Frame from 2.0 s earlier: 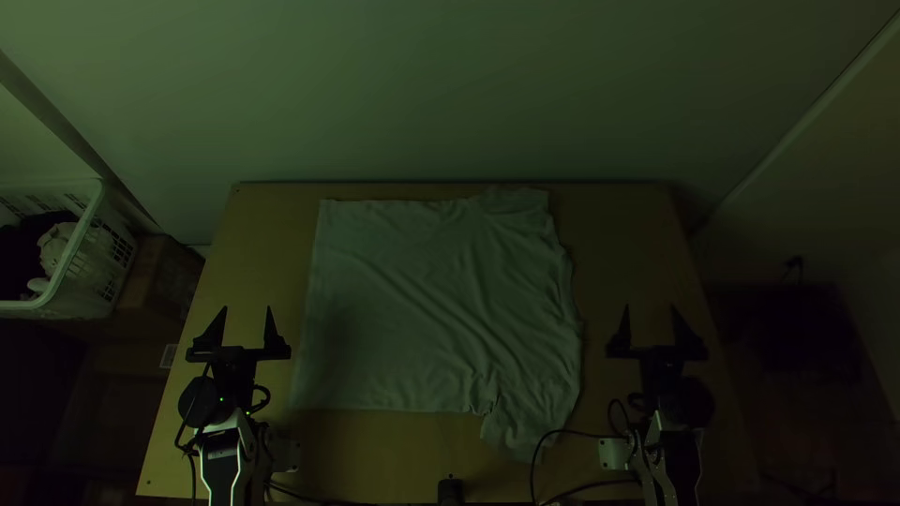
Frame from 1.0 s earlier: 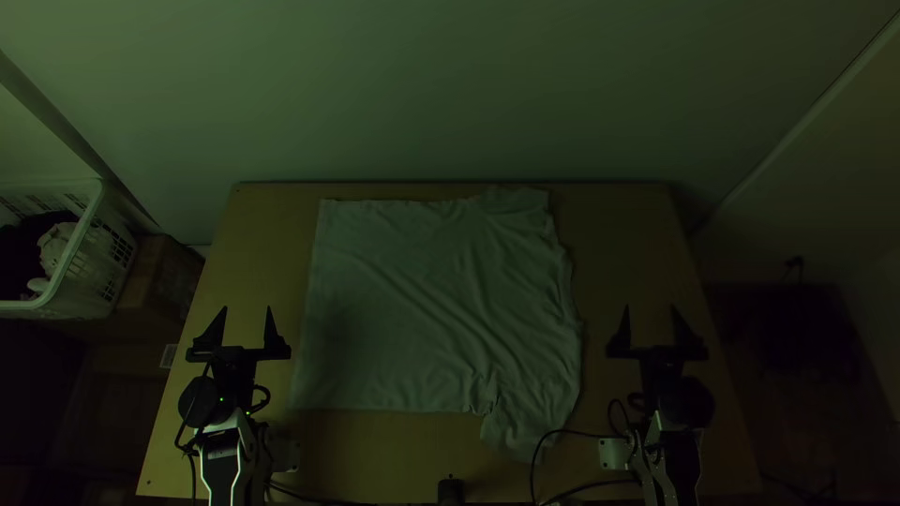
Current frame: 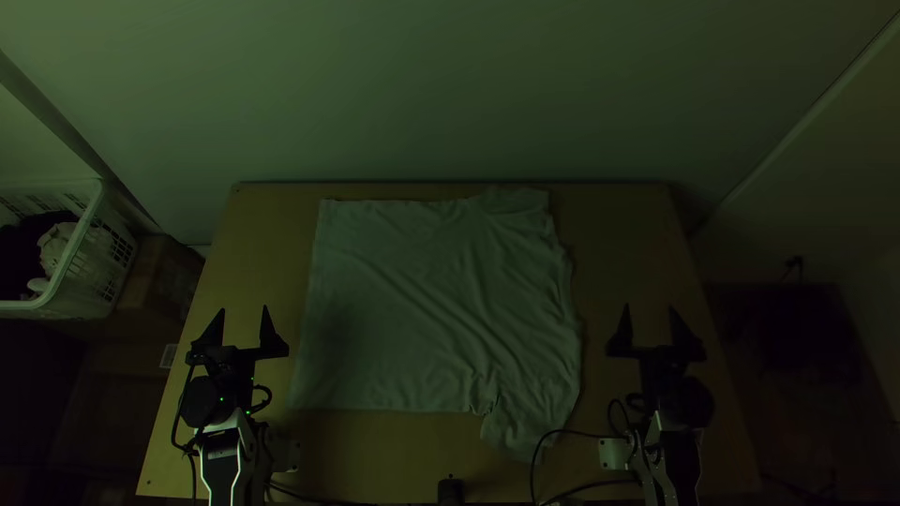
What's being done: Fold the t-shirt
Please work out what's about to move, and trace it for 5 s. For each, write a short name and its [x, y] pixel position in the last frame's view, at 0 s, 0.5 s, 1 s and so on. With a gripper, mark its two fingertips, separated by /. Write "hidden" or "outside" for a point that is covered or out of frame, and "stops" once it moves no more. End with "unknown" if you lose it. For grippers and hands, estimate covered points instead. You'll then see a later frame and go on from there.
robot's left gripper: [224, 309]/[271, 306] [216, 308]/[264, 304] [190, 250]/[241, 245] [210, 181]/[259, 179] [236, 178]/[283, 179] [247, 167]/[290, 167] [263, 161]/[300, 156] [284, 187]/[317, 181] [296, 198]/[327, 194] [307, 201]/[337, 197] [308, 205]/[338, 201]
robot's right gripper: [624, 303]/[670, 305] [649, 294]/[700, 300] [678, 240]/[738, 245] [679, 172]/[741, 173] [658, 175]/[712, 175] [620, 163]/[669, 162] [583, 154]/[623, 158] [562, 165]/[597, 172] [553, 180]/[585, 187] [538, 195]/[570, 202] [535, 198]/[566, 205]

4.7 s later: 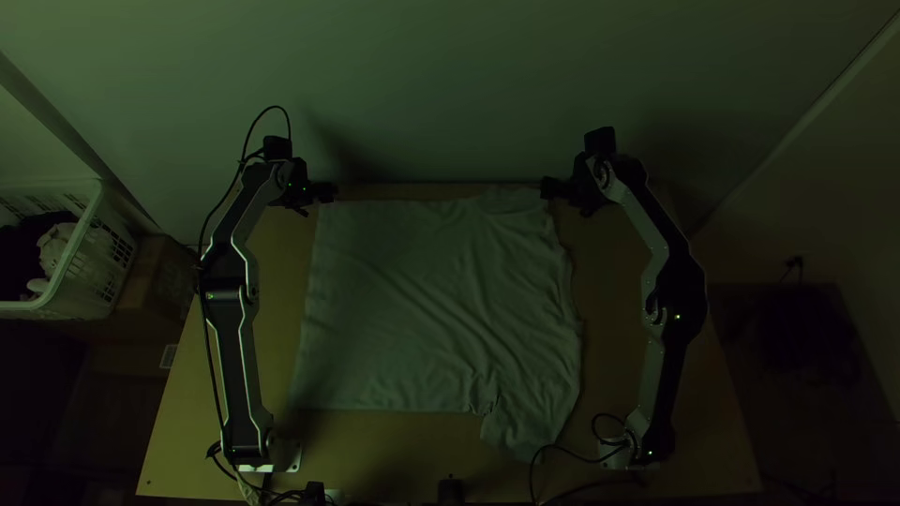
light grey t-shirt: [442, 311] [442, 311] [442, 311] [442, 311] [442, 311] [440, 309] [441, 309] [443, 315] [443, 323] [443, 331] [443, 335]
robot's left gripper: [307, 202]/[337, 198] [308, 205]/[339, 201] [309, 204]/[339, 201] [308, 202]/[338, 199] [306, 198]/[337, 195] [309, 195]/[309, 195] [306, 199]/[306, 199] [306, 212]/[306, 212] [300, 229]/[300, 229] [300, 256]/[300, 256] [304, 284]/[304, 284]
robot's right gripper: [538, 195]/[569, 202] [532, 199]/[563, 206] [530, 210]/[560, 217] [530, 217]/[560, 224] [529, 215]/[559, 222] [537, 209]/[567, 216] [544, 208]/[575, 215] [550, 218]/[582, 224] [555, 233]/[589, 239] [554, 257]/[588, 261] [553, 282]/[587, 286]

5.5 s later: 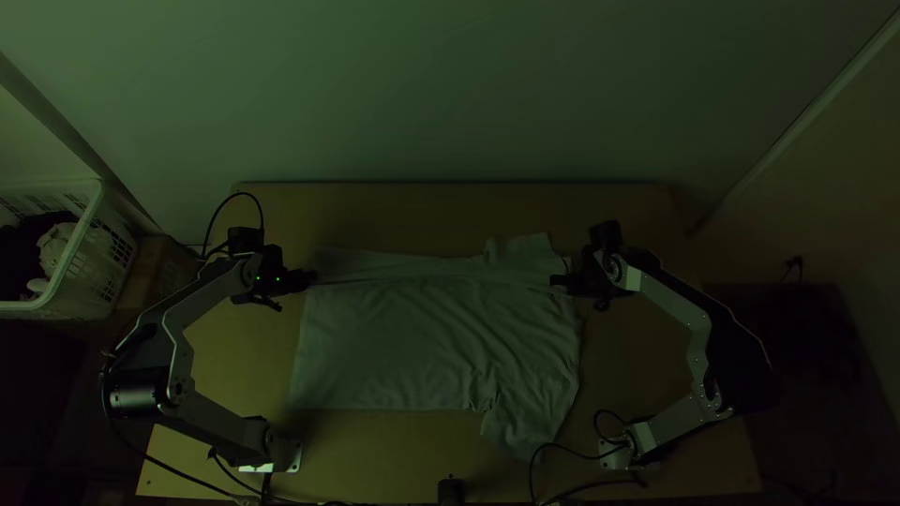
robot's left gripper: [287, 288]/[319, 282] [278, 279]/[313, 275] [257, 304]/[296, 303] [254, 360]/[294, 357] [259, 383]/[299, 379] [266, 399]/[306, 398] [272, 404]/[312, 405] [274, 406]/[313, 409] [276, 406]/[315, 411] [275, 406]/[314, 410] [269, 397]/[308, 396]
robot's right gripper: [552, 288]/[586, 291] [567, 282]/[604, 286] [577, 313]/[617, 316] [576, 359]/[617, 360] [576, 385]/[617, 387] [569, 399]/[611, 399] [569, 402]/[610, 401] [563, 398]/[603, 397] [551, 393]/[589, 391] [549, 391]/[587, 388] [562, 392]/[602, 391]

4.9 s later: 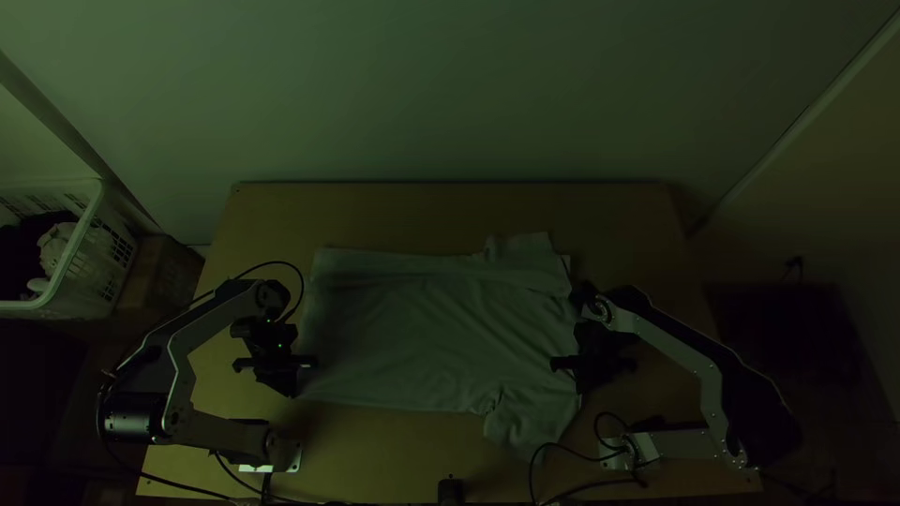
light grey t-shirt: [446, 336] [449, 329] [450, 314] [450, 299] [450, 292] stops
robot's left gripper: [270, 397]/[309, 397] [264, 372]/[303, 369] [263, 330]/[302, 327] [272, 287]/[310, 285] [283, 260]/[320, 259] [292, 259]/[327, 257] [295, 265]/[329, 262] [289, 262]/[324, 258] [278, 251]/[313, 243] [278, 265]/[303, 246] [287, 281]/[306, 263]
robot's right gripper: [558, 392]/[597, 391] [564, 380]/[604, 379] [562, 344]/[601, 343] [558, 314]/[597, 314] [555, 284]/[592, 286] [548, 268]/[584, 271] [546, 269]/[580, 271] [550, 264]/[585, 264] [559, 248]/[597, 247] [567, 226]/[607, 226] [582, 205]/[623, 209]

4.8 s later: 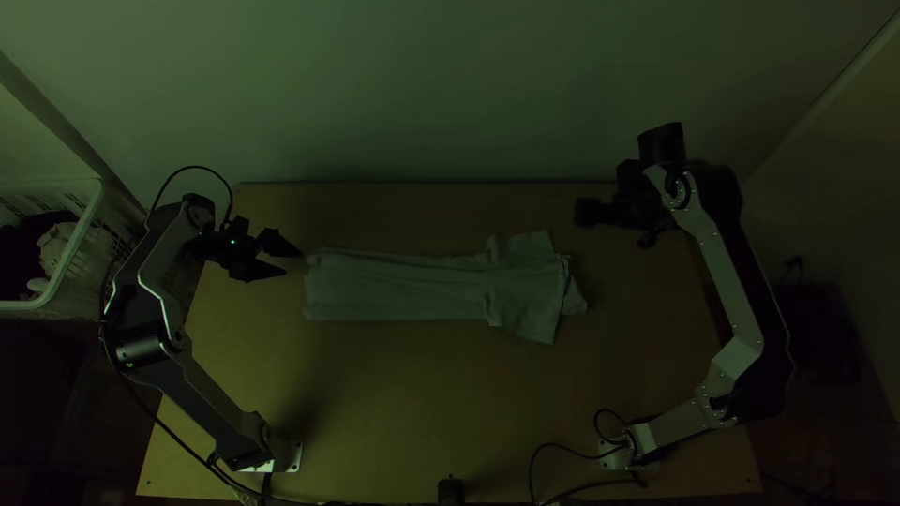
light grey t-shirt: [449, 287] [449, 287] [449, 287] [449, 287] [446, 287] [444, 287] [430, 287] [375, 288] [358, 283] [360, 280] [378, 280]
robot's left gripper: [283, 274]/[304, 255] [290, 290]/[309, 272] [299, 289]/[319, 274] [324, 286]/[345, 274] [335, 288]/[357, 277] [331, 285]/[358, 277] [300, 285]/[329, 277] [246, 291]/[278, 281] [213, 265]/[248, 255] [247, 239]/[286, 237] [307, 237]/[348, 243]
robot's right gripper: [570, 218]/[611, 220] [591, 198]/[634, 203] [595, 199]/[638, 205] [596, 202]/[640, 208] [597, 203]/[640, 209] [597, 206]/[640, 211] stops

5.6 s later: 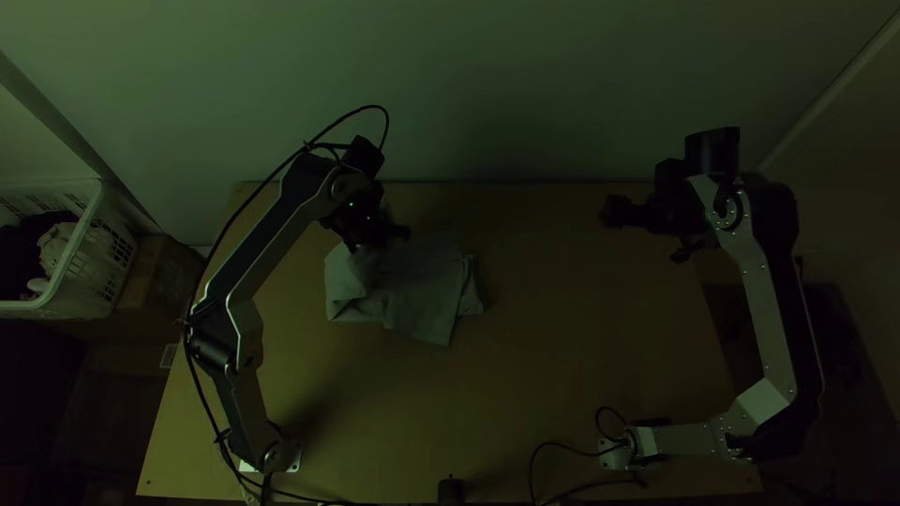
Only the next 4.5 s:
robot's left gripper: [362, 244]/[402, 251] [401, 262]/[438, 272] [421, 270]/[455, 284] [436, 264]/[471, 278] [402, 223]/[440, 230] [330, 211]/[371, 212] [287, 229]/[329, 225] [273, 251]/[315, 245] [268, 260]/[309, 252] [268, 258]/[308, 249]
robot's right gripper: [594, 214]/[637, 219] [592, 214]/[635, 220] [592, 214]/[635, 220] [589, 219]/[631, 225] [563, 226]/[604, 229] [535, 221]/[576, 221] [463, 245]/[503, 231] [425, 284]/[457, 261] [416, 299]/[445, 273] [462, 291]/[492, 269]

